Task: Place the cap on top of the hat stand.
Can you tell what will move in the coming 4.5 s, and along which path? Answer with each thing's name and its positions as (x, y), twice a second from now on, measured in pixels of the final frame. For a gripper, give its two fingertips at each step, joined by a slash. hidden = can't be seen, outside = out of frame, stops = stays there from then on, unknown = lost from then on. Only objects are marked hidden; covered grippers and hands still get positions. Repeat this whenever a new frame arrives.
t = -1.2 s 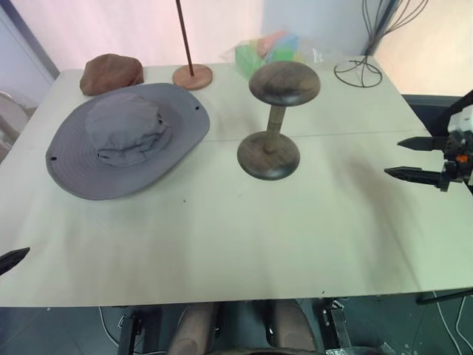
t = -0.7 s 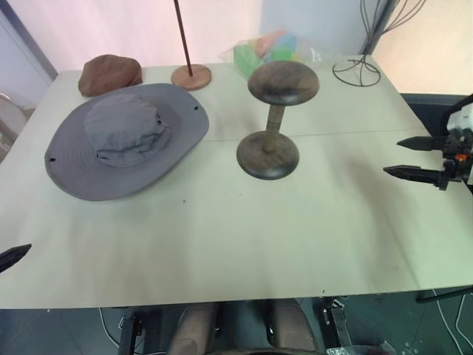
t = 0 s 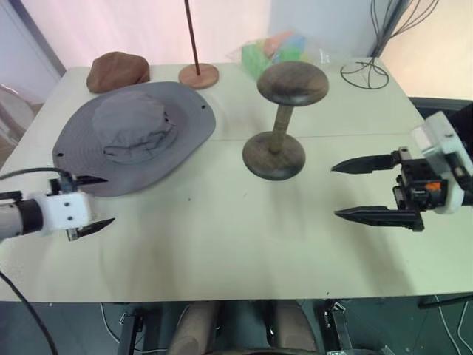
gray wide-brimmed hat: (129, 139) (133, 135) (137, 130) (179, 115) (244, 97) (284, 115) (287, 126) (291, 133) (296, 134) (299, 135)
left gripper: (108, 180)/(115, 218) (122, 174)/(128, 199) (129, 168)/(133, 180) (154, 136)/(157, 143) (197, 99)/(197, 106) (233, 88)/(230, 94) (229, 117)/(226, 123) (226, 135)/(224, 147) (199, 137)/(199, 164) (158, 138)/(163, 174)
right gripper: (330, 169)/(334, 213) (334, 157)/(334, 201) (338, 145)/(336, 189) (365, 133)/(358, 177) (406, 119)/(390, 162) (439, 110)/(416, 150) (440, 116)/(417, 153) (439, 121)/(416, 156) (436, 127)/(415, 162) (437, 134)/(417, 166)

